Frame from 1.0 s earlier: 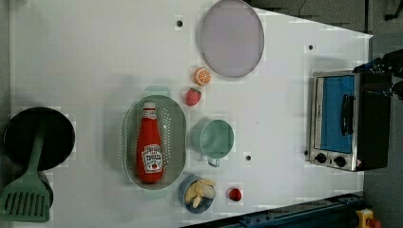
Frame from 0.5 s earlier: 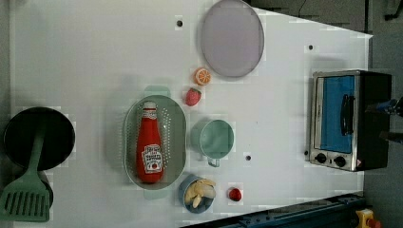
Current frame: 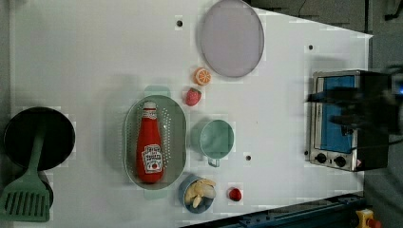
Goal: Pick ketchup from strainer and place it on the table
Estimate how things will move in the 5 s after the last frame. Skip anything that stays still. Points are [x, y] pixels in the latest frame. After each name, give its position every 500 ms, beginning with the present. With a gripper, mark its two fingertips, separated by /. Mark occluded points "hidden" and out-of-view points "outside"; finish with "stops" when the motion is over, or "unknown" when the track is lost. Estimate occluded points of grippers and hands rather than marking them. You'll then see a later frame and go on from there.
red ketchup bottle: [150, 145] [150, 145] [150, 145] [150, 145] [150, 145] [155, 144] [162, 143] [182, 131] [217, 105] [288, 72] [283, 85]
black robot gripper: [307, 98]/[330, 119] [220, 128]/[233, 142] [172, 154]/[183, 162] [151, 159]/[167, 163] [142, 155]/[162, 157] [143, 154]/[165, 156] [148, 152]/[171, 155] [167, 137]/[190, 143] [201, 108]/[225, 117] [275, 74]/[298, 89] [271, 86]/[292, 99]

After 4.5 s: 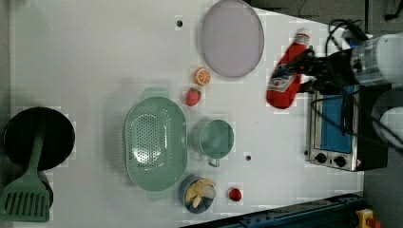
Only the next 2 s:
red ketchup bottle: [288, 72] [283, 84] [278, 97] [270, 109] [258, 120]
black robot gripper: [275, 73]/[298, 88] [271, 86]/[292, 99] [267, 99]/[287, 109] [273, 102]/[293, 112] [291, 93]/[313, 106]

